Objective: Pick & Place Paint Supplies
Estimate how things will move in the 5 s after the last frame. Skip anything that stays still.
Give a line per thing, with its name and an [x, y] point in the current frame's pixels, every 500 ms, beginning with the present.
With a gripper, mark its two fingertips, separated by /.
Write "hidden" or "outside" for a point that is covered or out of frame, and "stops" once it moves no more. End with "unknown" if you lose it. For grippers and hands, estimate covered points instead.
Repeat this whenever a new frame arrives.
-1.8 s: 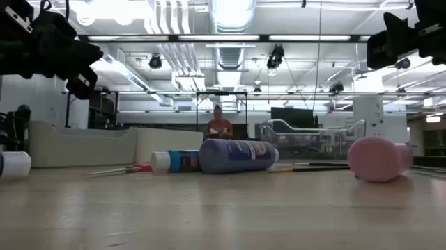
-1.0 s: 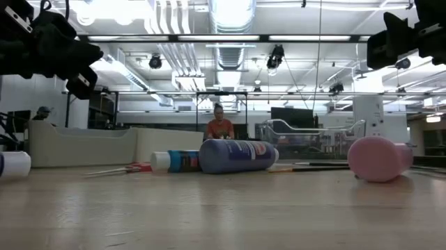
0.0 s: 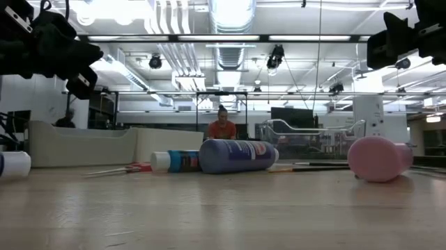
robot's left gripper: [102, 55]/[99, 51] [102, 55]/[99, 51] [102, 55]/[99, 51] [102, 55]/[99, 51] [102, 55]/[99, 50] [99, 39]/[96, 34] [106, 40]/[106, 35] [86, 57]/[87, 53] [56, 67]/[63, 48] [36, 96]/[41, 76] [7, 118]/[24, 104]

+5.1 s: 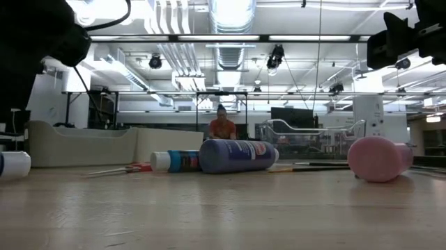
dark blue paint bottle with white cap: [10, 165] [10, 165] [10, 165] [10, 165] [6, 165] [6, 161] [15, 137] [47, 92] [74, 76] [76, 84] [74, 102]
robot's left gripper: [2, 124]/[20, 111] outside outside outside outside outside outside/[7, 145] [71, 102]/[86, 90] [85, 92]/[102, 86] [72, 96]/[89, 95] [69, 109]/[86, 110]

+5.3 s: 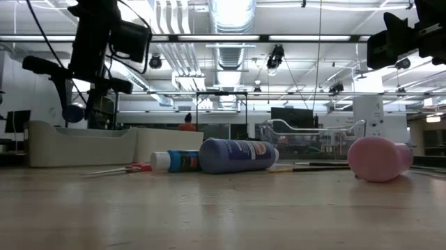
dark blue paint bottle with white cap: [73, 114] [69, 126] [73, 132] [76, 137] hidden hidden hidden hidden hidden hidden hidden
robot's left gripper: [67, 116]/[84, 120] [64, 123]/[80, 129] [66, 121]/[81, 126] [73, 136]/[88, 139] [77, 137]/[103, 141] [94, 121]/[121, 121] [159, 96]/[177, 87] [187, 108]/[199, 94] [183, 137]/[195, 125] [183, 156]/[195, 148] [182, 169]/[194, 163]

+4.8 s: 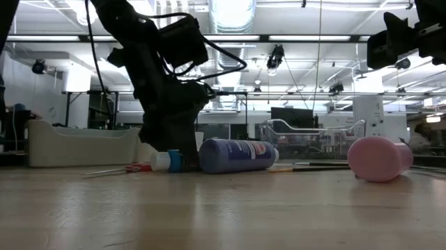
light blue paint bottle with white cap: [181, 161] [181, 161] [180, 160] [172, 141] [159, 97] [129, 92] [104, 98] [97, 117] [98, 134] hidden hidden
robot's left gripper: [182, 169]/[194, 163] [183, 169]/[192, 165] [185, 168]/[190, 166] [184, 149]/[189, 145] [163, 100]/[170, 97] [127, 97]/[137, 95] [94, 103]/[106, 102] [91, 124]/[104, 122] [96, 148]/[107, 145] [94, 150]/[115, 145] [104, 137]/[126, 132]

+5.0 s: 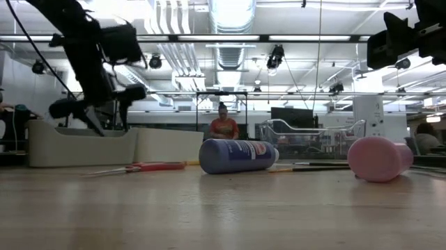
large purple paint bottle: [238, 156] [238, 156] [238, 156] [238, 156] [238, 156] [238, 156] [238, 156] [238, 156] [238, 156] [233, 143] [202, 107]
robot's left gripper: [107, 134]/[129, 129] [143, 88]/[159, 78] [167, 84]/[179, 70] [201, 84]/[215, 65] [233, 101]/[254, 83] [234, 127]/[257, 113] [235, 152]/[259, 142] [232, 168]/[256, 161] [236, 167]/[253, 162] [232, 159]/[248, 155] [200, 113]/[215, 110]

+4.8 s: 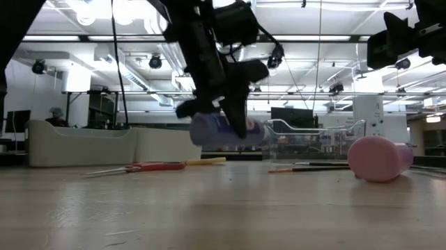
large purple paint bottle: [228, 131] [174, 79] [138, 70] [114, 90] [94, 106] [90, 107] [82, 115] [80, 129] [83, 133] [85, 135] hidden
robot's left gripper: [225, 138]/[241, 133] [170, 86]/[183, 85] [134, 78]/[149, 78] [95, 99]/[114, 100] [87, 114]/[107, 117] [89, 114]/[98, 116] [80, 124]/[84, 127] [78, 139]/[83, 142] [80, 139]/[89, 143] [104, 104]/[117, 102] [141, 77]/[158, 67]

